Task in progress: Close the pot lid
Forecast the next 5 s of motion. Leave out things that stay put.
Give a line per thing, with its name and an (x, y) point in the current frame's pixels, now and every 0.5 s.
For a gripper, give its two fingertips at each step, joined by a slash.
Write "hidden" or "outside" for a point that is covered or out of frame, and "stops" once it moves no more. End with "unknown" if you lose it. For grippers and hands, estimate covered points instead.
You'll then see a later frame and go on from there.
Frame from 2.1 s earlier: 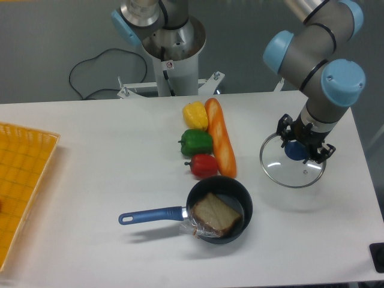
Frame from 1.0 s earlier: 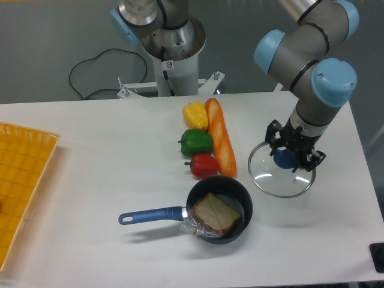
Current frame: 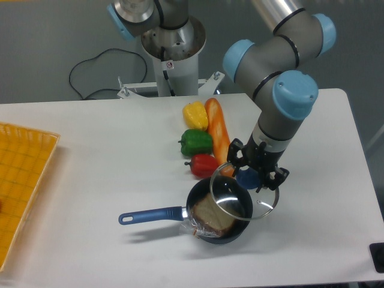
glass lid with blue knob: (244, 191) (232, 195) (222, 198) (220, 202) (219, 204) (218, 205) (217, 207) stops
gripper: (256, 187)/(239, 176) (242, 191)/(225, 180) (233, 193)/(215, 183) (231, 198)/(214, 188) (229, 201)/(212, 191) (229, 201)/(211, 191) (227, 203)/(210, 192) (226, 205)/(209, 195) stops

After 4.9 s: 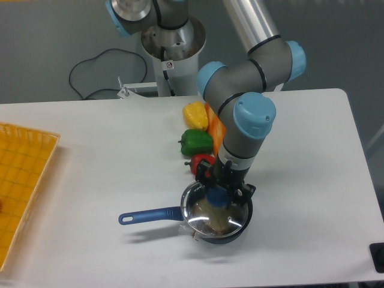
gripper: (225, 205)/(207, 195) (226, 206)/(208, 196) (226, 207)/(208, 197) (227, 207)/(208, 196) (227, 208)/(208, 197) (229, 208)/(208, 196) (231, 209)/(207, 195) (233, 210)/(206, 194) (238, 206)/(206, 189) (255, 190)/(221, 175) (281, 164)/(254, 142)

